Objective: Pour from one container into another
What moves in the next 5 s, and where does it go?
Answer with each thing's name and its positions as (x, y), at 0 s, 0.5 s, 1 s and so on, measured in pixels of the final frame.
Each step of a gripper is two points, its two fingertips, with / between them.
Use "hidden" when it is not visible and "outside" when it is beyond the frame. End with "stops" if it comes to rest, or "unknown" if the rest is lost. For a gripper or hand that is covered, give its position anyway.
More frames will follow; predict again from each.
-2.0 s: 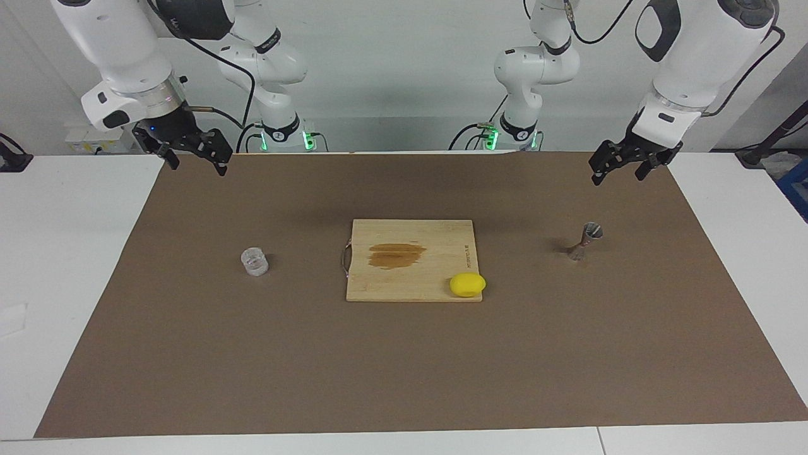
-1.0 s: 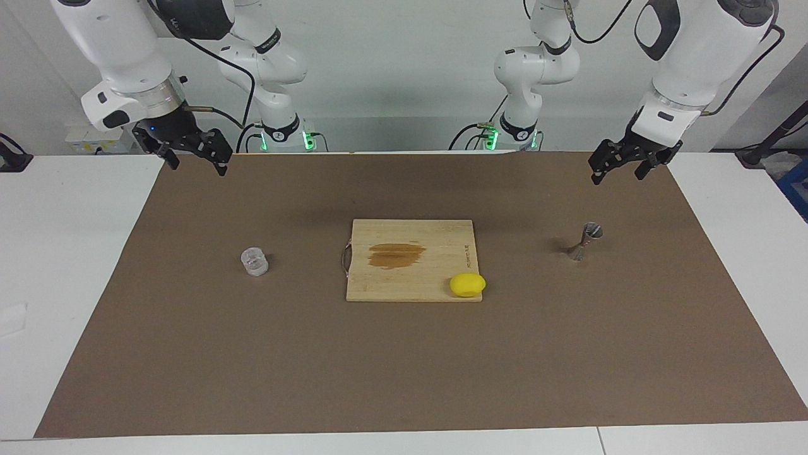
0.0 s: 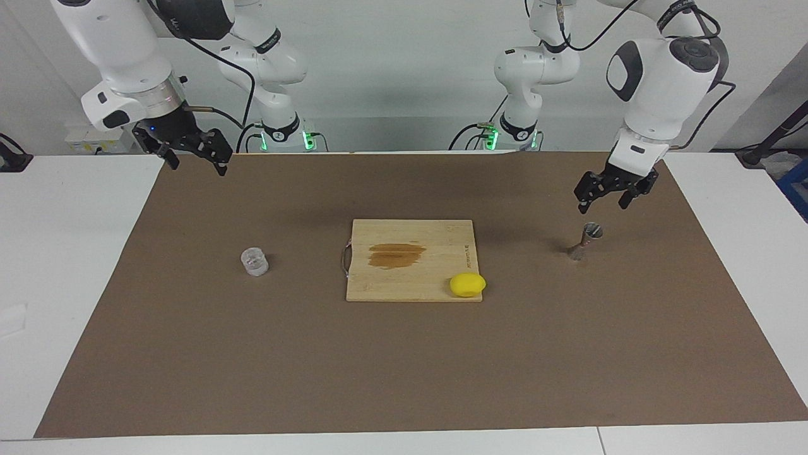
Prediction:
robot's left gripper: (591, 220)/(627, 214) (601, 216)/(640, 216) (605, 211)/(645, 211) (591, 197)/(631, 201) (581, 185)/(613, 203) (597, 194)/(625, 219) (616, 191)/(638, 222) (605, 193)/(622, 230) (619, 194)/(638, 230) (612, 203)/(633, 235) (597, 217)/(615, 248)

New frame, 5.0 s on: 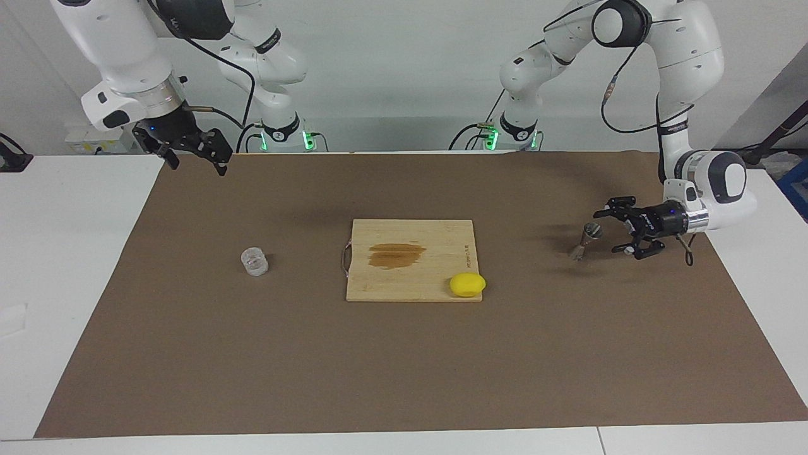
metal jigger: (585, 241) (585, 241) (585, 241) (585, 241) (585, 241) (585, 241) (585, 241) (585, 241) (585, 241) (583, 242) (567, 243)
robot's left gripper: (597, 217)/(615, 248) (590, 221)/(606, 250) (591, 219)/(607, 248) (590, 220)/(606, 249) (597, 221)/(614, 253) (595, 215)/(609, 247) (592, 216)/(605, 246) (589, 217)/(602, 246) (588, 221)/(599, 244) (587, 225)/(595, 242) (567, 225)/(573, 242)

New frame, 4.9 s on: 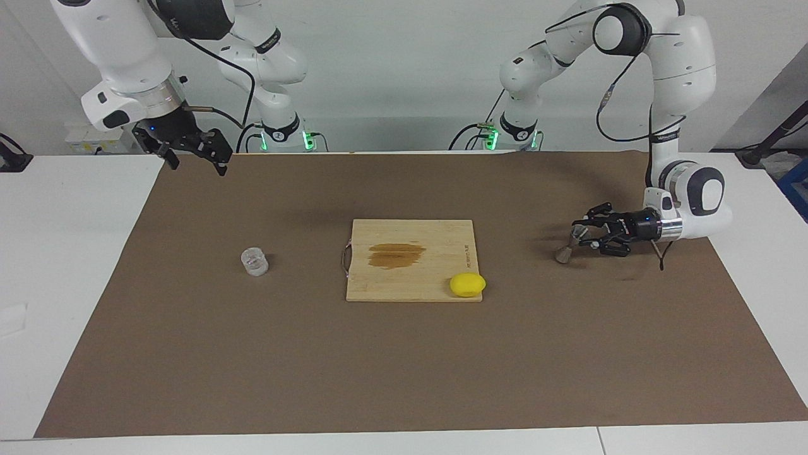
metal jigger: (571, 244) (541, 237) (492, 212) (452, 207) (424, 208) (409, 217) (406, 225) (408, 231) stops
robot's left gripper: (571, 226)/(577, 242) (546, 210)/(549, 228) (499, 187)/(500, 205) (455, 184)/(457, 202) (421, 190)/(424, 208) (406, 197)/(410, 213) (403, 208)/(408, 223) (403, 215)/(408, 230) (403, 216)/(409, 231) (409, 214)/(420, 241) (435, 223)/(448, 249)
robot's right gripper: (178, 166)/(222, 171) (178, 166)/(222, 171) (178, 166)/(222, 171) (178, 166)/(222, 171) (178, 166)/(222, 171) (178, 166)/(222, 171) (178, 166)/(222, 171) (178, 166)/(222, 171) (178, 166)/(222, 171) (168, 163)/(212, 171) (162, 187)/(194, 201)

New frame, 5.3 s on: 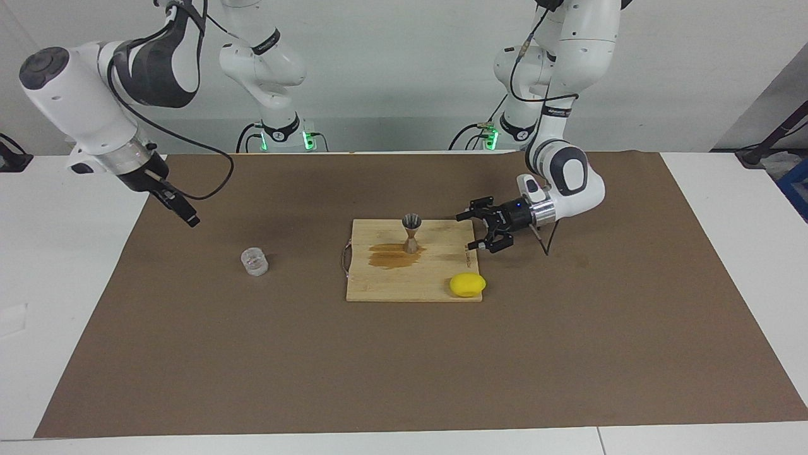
robot's left gripper: (458, 221)/(469, 248) (499, 212)/(504, 236) (571, 196)/(571, 218) (645, 167)/(639, 189) (677, 136)/(668, 156) (640, 118)/(618, 137) (596, 112)/(579, 140) (570, 134)/(567, 166) (559, 144)/(584, 172) (557, 159)/(594, 170) (567, 171)/(605, 176)
robot's right gripper: (173, 204)/(195, 222) (188, 240)/(199, 262) (196, 252)/(204, 275) (207, 261)/(204, 287) (232, 264)/(226, 293) (251, 258)/(246, 287) (263, 256)/(259, 285) (264, 256)/(260, 284) (265, 256)/(260, 284) (268, 259)/(266, 278) (268, 254)/(266, 269)

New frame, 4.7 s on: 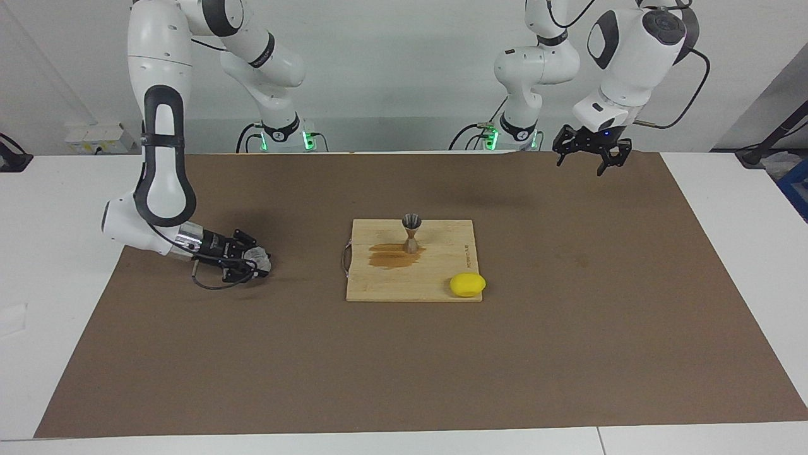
small clear glass: (258, 260) (270, 249) (295, 246) (350, 239) (373, 231) (377, 229) (390, 225) stops
robot's left gripper: (563, 167)/(601, 174) (570, 173)/(608, 177) (581, 193)/(618, 197) (600, 196)/(635, 193) (598, 200)/(635, 197) (590, 214)/(627, 212) (590, 212)/(627, 210) (586, 204)/(623, 202) stops
robot's right gripper: (269, 258)/(268, 273) (283, 249)/(282, 264) (333, 249)/(331, 266) (364, 241)/(364, 257) (376, 234)/(377, 250) (377, 233)/(378, 249) (387, 228)/(388, 243) (391, 225)/(394, 239) stops

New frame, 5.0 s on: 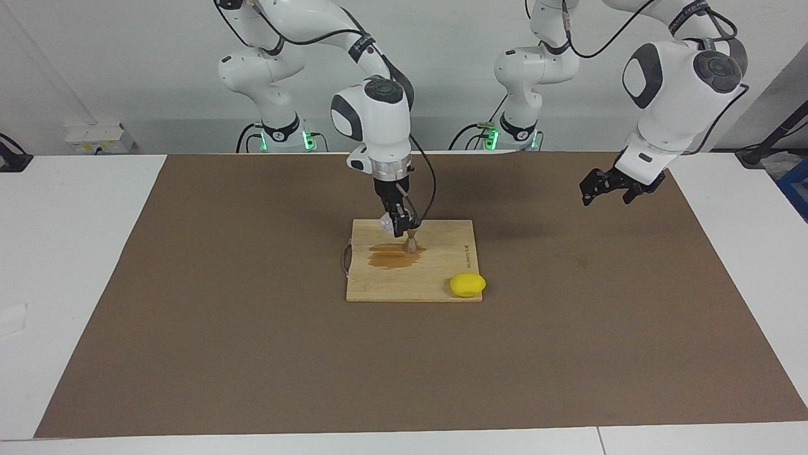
small clear glass: (394, 221) (395, 220) (393, 222) (392, 224) (381, 229) (324, 243) (268, 259) (257, 268) stops
robot's left gripper: (588, 202)/(625, 200) (589, 201)/(627, 199) (590, 200)/(627, 198) (590, 200)/(627, 198) (589, 200)/(626, 198) (587, 203)/(621, 195) (558, 216)/(581, 197) (495, 218)/(510, 195) (512, 214)/(534, 194) (570, 192)/(602, 180) (596, 187)/(634, 183)
robot's right gripper: (392, 223)/(399, 236) (391, 224)/(398, 236) (391, 224)/(398, 237) (390, 226)/(392, 241) (379, 234)/(379, 250) (328, 250)/(327, 267) (278, 257)/(275, 273) (270, 266)/(267, 282) (266, 260)/(259, 289) (257, 253)/(247, 281) (240, 239)/(245, 265)

